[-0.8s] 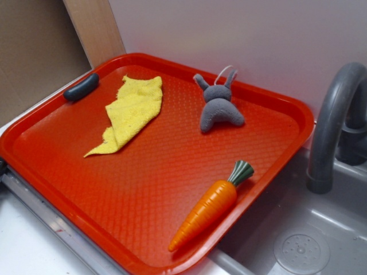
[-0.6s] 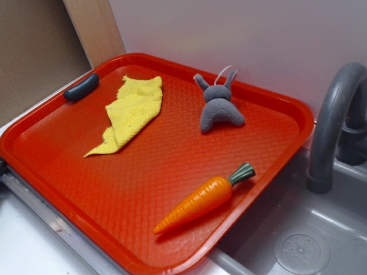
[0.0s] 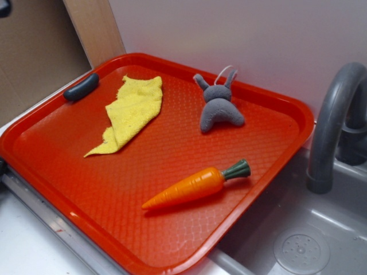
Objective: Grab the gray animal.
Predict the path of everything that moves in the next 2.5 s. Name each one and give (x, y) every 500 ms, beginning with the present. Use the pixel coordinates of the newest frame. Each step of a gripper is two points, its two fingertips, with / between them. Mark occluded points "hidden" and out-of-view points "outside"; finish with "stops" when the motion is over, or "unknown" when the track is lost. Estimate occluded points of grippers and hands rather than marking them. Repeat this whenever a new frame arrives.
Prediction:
orange toy carrot: (197, 185) (199, 194) (200, 194) (200, 195) (196, 192) (199, 194)
robot's right gripper: outside (49, 37)/(81, 31) (131, 58)/(170, 52) (167, 84)/(207, 79) (192, 101)/(231, 94) (203, 102)/(234, 99)

